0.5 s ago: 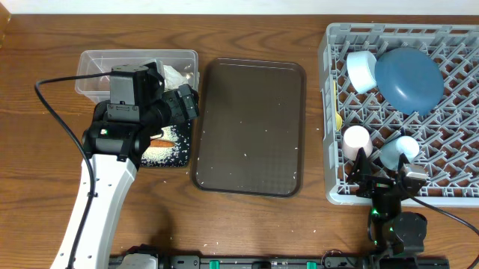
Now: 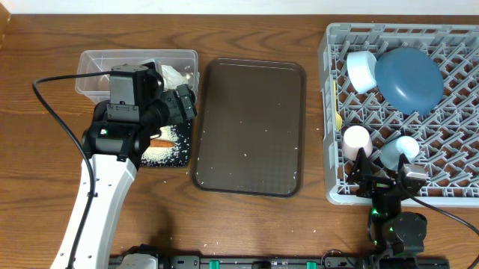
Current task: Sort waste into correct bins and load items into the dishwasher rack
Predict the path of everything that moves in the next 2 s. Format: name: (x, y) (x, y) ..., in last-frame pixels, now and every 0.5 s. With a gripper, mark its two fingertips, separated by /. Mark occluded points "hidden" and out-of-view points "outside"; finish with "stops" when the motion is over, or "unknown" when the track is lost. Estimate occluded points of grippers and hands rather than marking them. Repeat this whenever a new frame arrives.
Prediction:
robot's left gripper: (158, 104)/(192, 95) (144, 142)/(180, 135) (130, 152)/(167, 149) stops

